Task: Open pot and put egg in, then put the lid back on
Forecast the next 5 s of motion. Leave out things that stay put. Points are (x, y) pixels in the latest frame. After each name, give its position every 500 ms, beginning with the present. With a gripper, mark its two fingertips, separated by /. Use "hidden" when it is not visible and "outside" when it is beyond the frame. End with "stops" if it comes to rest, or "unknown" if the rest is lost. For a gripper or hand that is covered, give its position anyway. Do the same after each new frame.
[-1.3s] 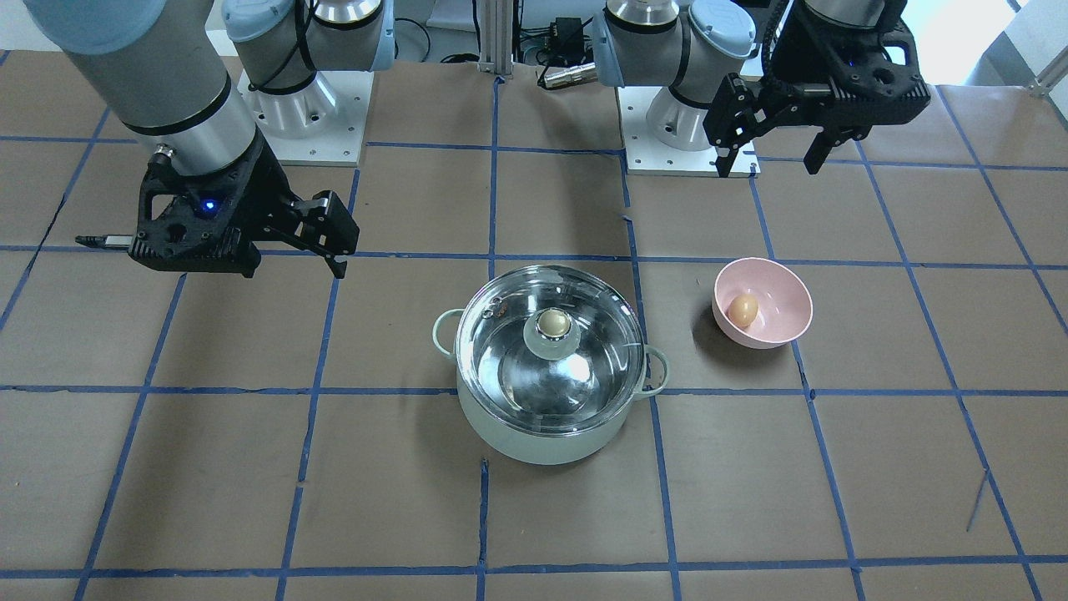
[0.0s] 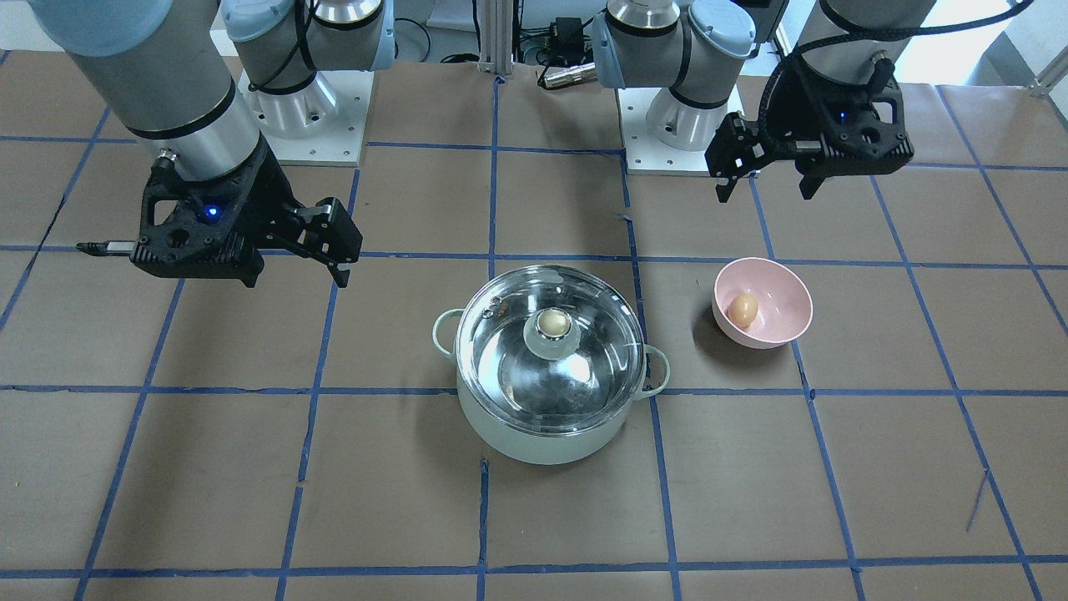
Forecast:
glass pot lid with knob: (551, 344) (551, 344) (551, 344) (551, 344) (551, 344) (551, 344) (551, 344) (551, 344) (549, 346) (475, 347) (364, 346)
robot's left gripper: (800, 194)/(724, 197) (820, 236)/(753, 239) (817, 259)/(759, 262) (796, 283)/(742, 284) (796, 295)/(742, 294) (787, 292)/(735, 292) (783, 292)/(731, 292) (777, 293)/(726, 293) stops
robot's right gripper: (343, 283)/(258, 282) (342, 290)/(257, 289) (354, 320)/(267, 320) (431, 339)/(346, 336) (556, 361)/(481, 353) (583, 369)/(514, 361) (583, 350)/(516, 341) (577, 341)/(515, 332) (565, 343)/(527, 338) (548, 351)/(507, 345) (412, 352)/(368, 346)

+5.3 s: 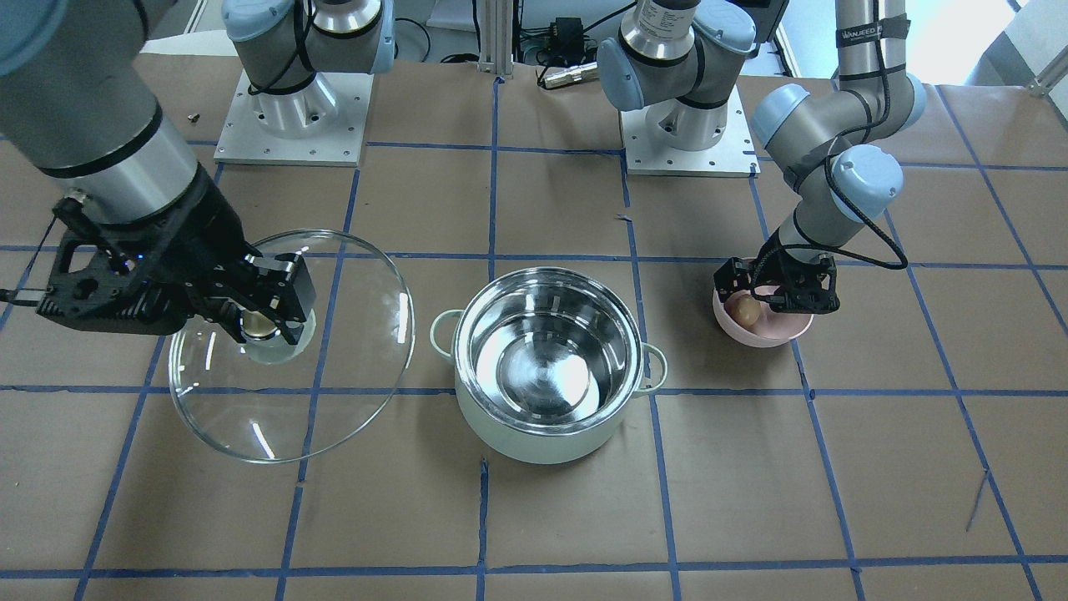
glass pot lid with knob: (292, 346) (281, 340) (270, 335) (260, 330) stops
brown egg: (746, 311) (746, 311) (746, 311) (747, 311) (752, 315) (757, 319) (762, 323) (768, 325) (774, 327) (733, 334) (690, 342)
robot's left gripper: (773, 300)/(722, 298) (772, 299)/(721, 298) (772, 300)/(722, 299) (778, 308)/(727, 307) (779, 314)/(729, 313) (765, 317)/(739, 317) (766, 318)/(739, 318) (784, 326)/(756, 326) (780, 324)/(750, 325) (777, 319)/(747, 319) (735, 333)/(701, 333)
robot's right gripper: (304, 341)/(257, 338) (262, 326)/(213, 327) (267, 325)/(219, 327) stops

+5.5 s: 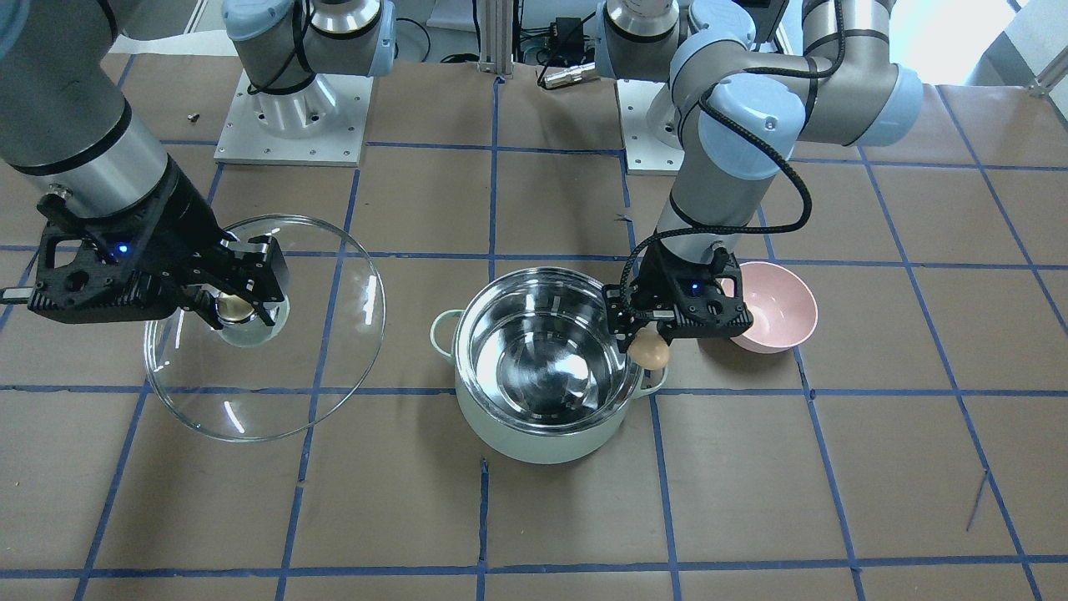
glass pot lid with knob: (265, 327) (265, 327) (265, 327) (264, 327) (283, 331) (356, 346) (430, 361) (488, 368) (522, 360) (552, 352) (550, 347)
brown egg: (649, 349) (616, 352) (606, 356) (600, 359) stops
robot's left gripper: (659, 346)/(624, 348) (623, 346)/(590, 346) (653, 340)/(589, 339) (757, 304)/(685, 306) (809, 269)/(735, 275) (815, 265)/(741, 272) (816, 265)/(741, 272) (816, 266)/(741, 272) (821, 265)/(746, 273) (843, 251)/(767, 260) (850, 227)/(771, 234)
robot's right gripper: (273, 321)/(226, 324) (273, 322)/(226, 324) (274, 322)/(226, 324) (273, 322)/(225, 324) (273, 322)/(225, 324) (304, 321)/(256, 322) (408, 341)/(361, 341) (530, 364)/(487, 367) (590, 369)/(550, 372) (577, 344)/(538, 346) (572, 340)/(533, 342)

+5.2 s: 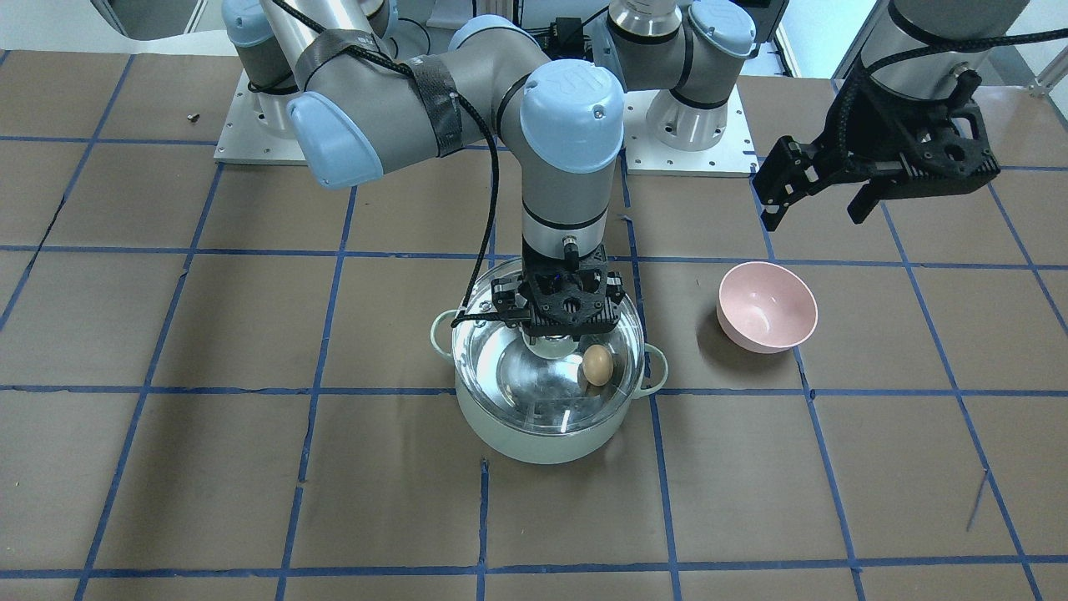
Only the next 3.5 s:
robot's left gripper: (848, 218)/(769, 226) (837, 216)/(758, 221) (837, 215)/(757, 217) (837, 218)/(758, 219) (836, 220)/(757, 221) (833, 221)/(754, 222) (794, 215)/(712, 212) (794, 198)/(710, 194)
robot's right gripper: (573, 339)/(534, 341) (574, 339)/(535, 341) (574, 341)/(535, 342) (586, 337)/(524, 340) (571, 335)/(494, 337) (388, 322)/(299, 310) (271, 286)/(181, 279) (270, 286)/(180, 282)

